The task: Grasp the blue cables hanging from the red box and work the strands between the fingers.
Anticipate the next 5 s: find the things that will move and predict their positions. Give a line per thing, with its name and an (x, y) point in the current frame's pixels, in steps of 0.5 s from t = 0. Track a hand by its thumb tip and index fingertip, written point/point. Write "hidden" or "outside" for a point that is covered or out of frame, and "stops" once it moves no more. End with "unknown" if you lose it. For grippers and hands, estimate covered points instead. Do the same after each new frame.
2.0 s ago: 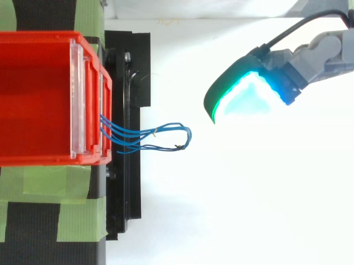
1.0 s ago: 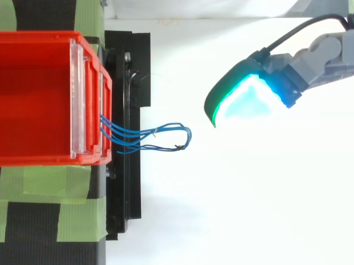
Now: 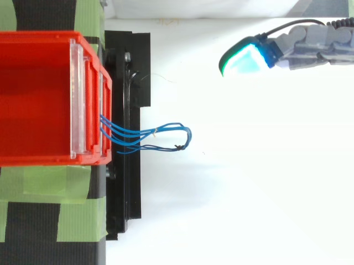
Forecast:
blue cable bundle: (148, 136) (148, 136) (148, 136) (148, 136) (148, 137) (147, 137) (147, 138) (146, 144) (146, 149) (148, 158) (155, 157)
robot hand: (353, 108)/(227, 80) (276, 114)/(189, 102) (239, 132)/(160, 110) (230, 159)/(153, 123) (213, 168)/(142, 133) (197, 178)/(131, 144) (184, 186)/(122, 154) (184, 194)/(120, 162) (185, 201)/(119, 169) (184, 205)/(120, 171) (182, 206)/(121, 170)

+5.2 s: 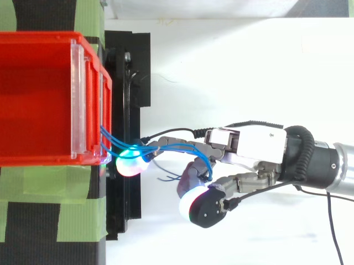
blue cable bundle: (158, 154) (164, 150) (165, 147) (165, 145) (172, 137) (172, 134) (174, 132) (178, 128) (177, 134) stops
robot hand: (182, 206)/(121, 169) (183, 208)/(132, 190) (181, 204)/(147, 201) (180, 198)/(150, 198) (187, 180)/(160, 184) (182, 169)/(157, 174) (183, 162)/(158, 167) (188, 155)/(162, 166) (191, 158)/(165, 167) stops

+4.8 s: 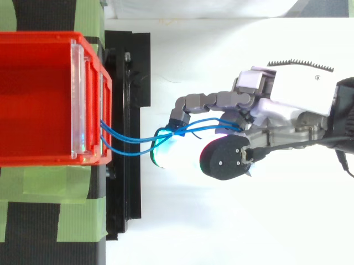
blue cable bundle: (176, 135) (176, 135) (176, 135) (176, 136) (176, 136) (176, 136) (176, 136) (176, 136) (176, 125) (175, 114) (176, 109)
robot hand: (191, 159)/(165, 166) (191, 159)/(165, 166) (191, 159)/(165, 166) (191, 161)/(165, 167) (191, 162)/(165, 168) (191, 162)/(165, 168) (191, 162)/(165, 168) (191, 165)/(165, 168) (179, 148)/(161, 154) (167, 131)/(157, 139) (162, 125)/(160, 135)

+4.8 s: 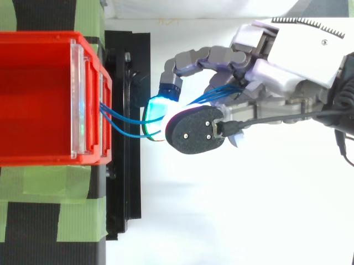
blue cable bundle: (175, 112) (176, 105) (177, 97) (175, 91) (176, 91) (177, 88) (177, 86) (179, 89) (186, 95) (187, 95) (183, 91)
robot hand: (164, 129)/(158, 137) (160, 120)/(162, 132) (158, 108)/(164, 122) (149, 101)/(158, 117) (145, 104)/(160, 117) (144, 96)/(156, 114) (142, 91)/(148, 110) (152, 112)/(159, 111) (157, 119)/(161, 107) (155, 110)/(154, 102) (158, 115)/(161, 106)

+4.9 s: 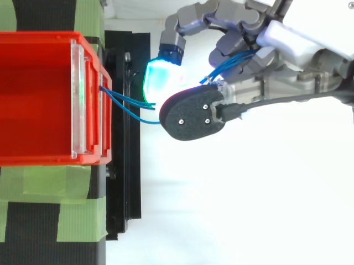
robot hand: (158, 113)/(160, 105) (160, 124)/(167, 109) (158, 127)/(168, 109) (150, 112)/(158, 102) (149, 113)/(157, 104) (148, 110)/(157, 101) (149, 108)/(153, 101) (149, 107)/(150, 101) (148, 111)/(152, 99) (152, 110)/(146, 104) (145, 90)/(134, 105)

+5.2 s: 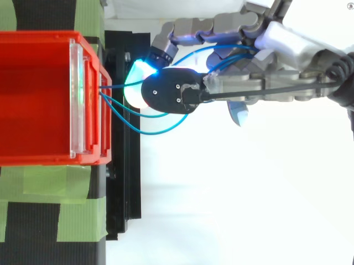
blue cable bundle: (179, 90) (182, 94) (183, 88) (185, 81) (184, 82) (185, 88) (184, 92) (183, 99) (183, 102) (183, 103) (183, 105)
robot hand: (144, 92)/(136, 105) (163, 123)/(161, 117) (165, 106)/(168, 107) (166, 89)/(174, 96) (164, 90)/(173, 96) (164, 102)/(173, 100) (161, 110)/(175, 107) (161, 129)/(172, 107) (163, 136)/(176, 113) (162, 136)/(180, 116) (162, 136)/(183, 118)

